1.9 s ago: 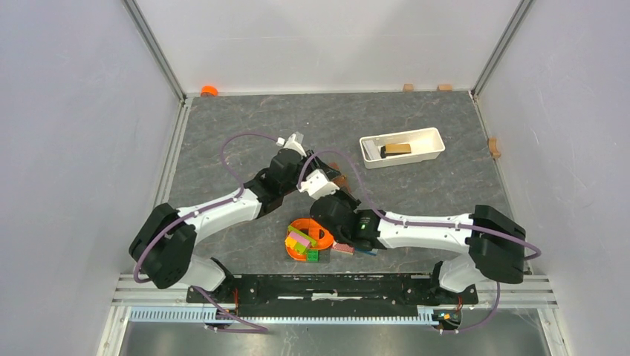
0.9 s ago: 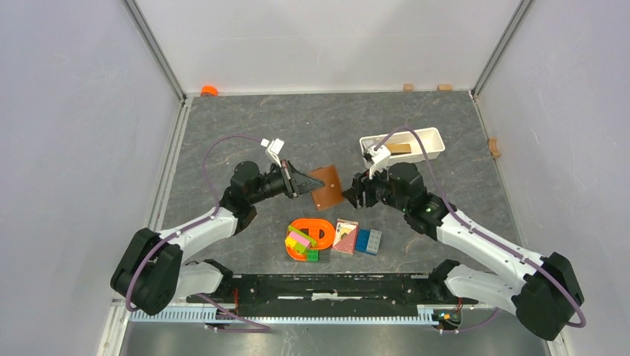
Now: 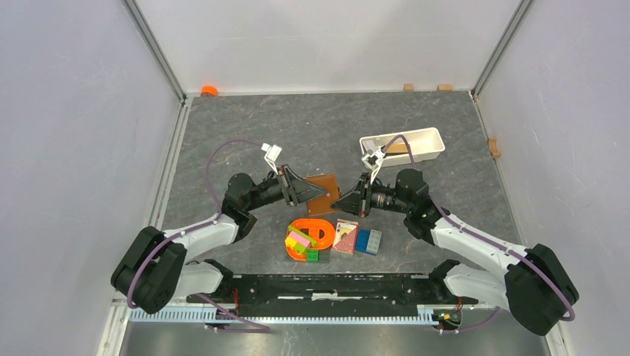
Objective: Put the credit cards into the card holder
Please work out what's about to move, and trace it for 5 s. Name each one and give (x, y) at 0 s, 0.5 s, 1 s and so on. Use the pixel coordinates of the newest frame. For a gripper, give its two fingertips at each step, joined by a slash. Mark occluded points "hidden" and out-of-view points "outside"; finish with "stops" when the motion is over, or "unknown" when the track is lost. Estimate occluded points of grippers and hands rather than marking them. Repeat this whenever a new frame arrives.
robot's right gripper: (331, 204)/(332, 203) (340, 197)/(346, 192) (339, 195)/(347, 191) (337, 200)/(341, 198) (337, 202)/(338, 202) (339, 201)/(339, 201) (338, 203)/(338, 203) (334, 199)/(334, 199) (329, 195)/(329, 195) (334, 196)/(341, 192) (337, 197)/(341, 195)

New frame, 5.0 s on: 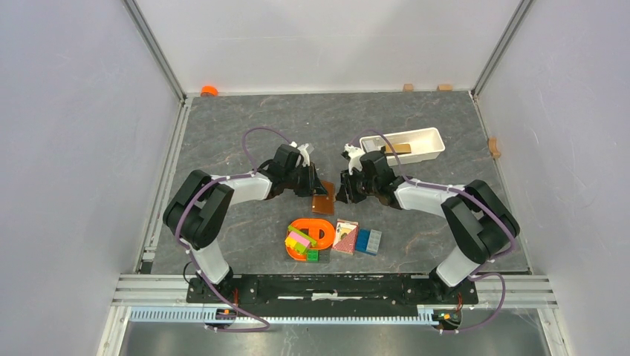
robot's right gripper: (337, 197)/(341, 195) (337, 196)/(337, 196) (342, 197)/(342, 197) (337, 196)/(337, 196) (331, 197)/(331, 197) (329, 197)/(329, 197) (329, 198)/(329, 198) (328, 198)/(328, 198) (327, 198)/(327, 198) (321, 204)/(321, 204) (330, 197)/(337, 191)

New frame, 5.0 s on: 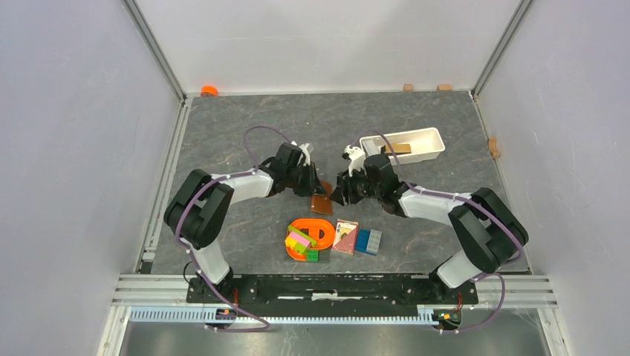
brown leather card holder: (323, 198) (323, 197) (327, 196) (330, 196) (330, 200) (330, 203) (327, 200) (321, 180) (333, 191) stops
robot's left gripper: (323, 194)/(325, 193) (327, 185)/(329, 185) (332, 181)/(333, 182) (335, 190)/(335, 192) (332, 191)/(335, 198) (329, 200)/(331, 204) (327, 198)/(327, 199) (318, 178)/(319, 178) (331, 188)/(332, 187) (332, 193)/(334, 193) (332, 193)/(334, 193)
robot's right gripper: (330, 196)/(338, 191) (344, 180)/(358, 169) (344, 181)/(347, 163) (341, 188)/(337, 179) (338, 187)/(338, 187) (338, 189)/(338, 189) (342, 183)/(347, 171) (362, 165)/(385, 154) (356, 181)/(373, 173) (350, 195)/(356, 193) (341, 193)/(348, 190)

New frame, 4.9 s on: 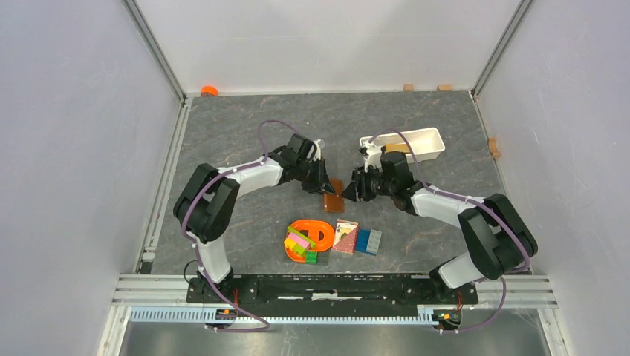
robot's right gripper: (342, 194)/(349, 191) (344, 194)/(348, 192) (344, 194)/(347, 193) (344, 194)/(345, 193) (344, 194)/(344, 194) (340, 195)/(340, 195) (339, 196)/(339, 196) (337, 197)/(337, 197) stops

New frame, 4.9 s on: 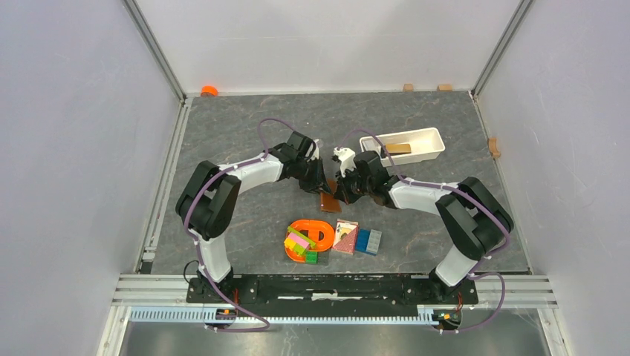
robot's left gripper: (328, 193)/(330, 193) (328, 193)/(329, 193) (326, 194)/(328, 193) (326, 194)/(327, 193) (323, 193)/(325, 193) (323, 193)/(324, 192) (322, 192)/(323, 191) (321, 190)/(322, 190) (317, 188)/(319, 188) stops
robot's right gripper: (333, 196)/(333, 196) (332, 197)/(332, 197) (330, 197)/(330, 197) (328, 197)/(328, 197) (325, 197)/(325, 197) (324, 197)/(324, 197) (323, 196)/(323, 196) (320, 196)/(320, 196) (316, 194)/(316, 194) stops

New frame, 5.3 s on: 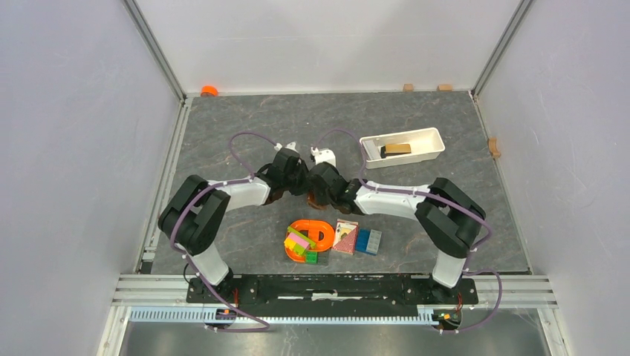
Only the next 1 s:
robot's left gripper: (318, 188)/(319, 187) (321, 186)/(326, 185) (288, 170)/(311, 166)
robot's right gripper: (314, 195)/(319, 194) (319, 209)/(334, 203) (364, 182)/(386, 178)

